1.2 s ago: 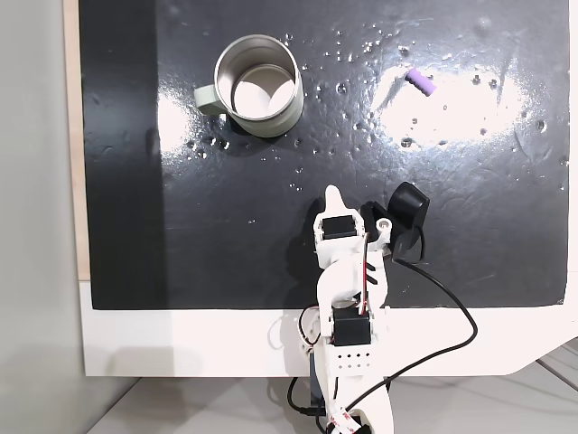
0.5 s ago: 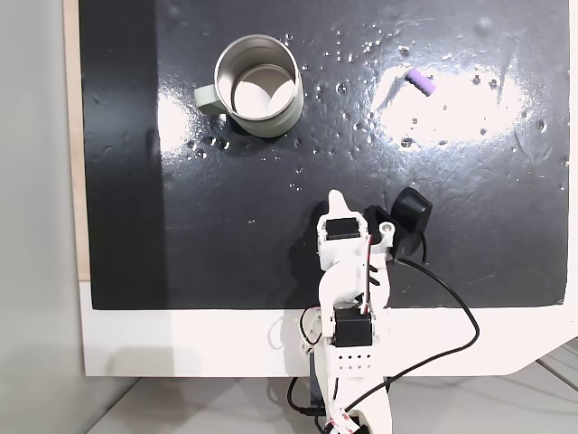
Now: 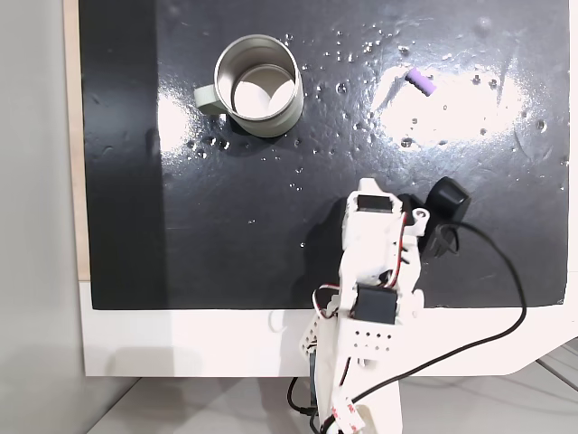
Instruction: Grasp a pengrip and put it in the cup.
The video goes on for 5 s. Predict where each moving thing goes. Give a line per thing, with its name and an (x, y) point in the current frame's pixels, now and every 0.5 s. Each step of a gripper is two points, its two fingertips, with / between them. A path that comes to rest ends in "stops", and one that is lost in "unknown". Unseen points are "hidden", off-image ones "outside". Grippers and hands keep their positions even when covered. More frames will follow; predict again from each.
gripper: (370, 182)/(370, 182) (427, 150)/(427, 150) (438, 134)/(438, 134) (450, 115)/(450, 115) (442, 97)/(458, 73) (427, 96)/(445, 63) (425, 93)/(441, 63) (425, 90)/(426, 88) (415, 73)/(415, 72) (322, 55)/(323, 54) (263, 70)/(263, 69)

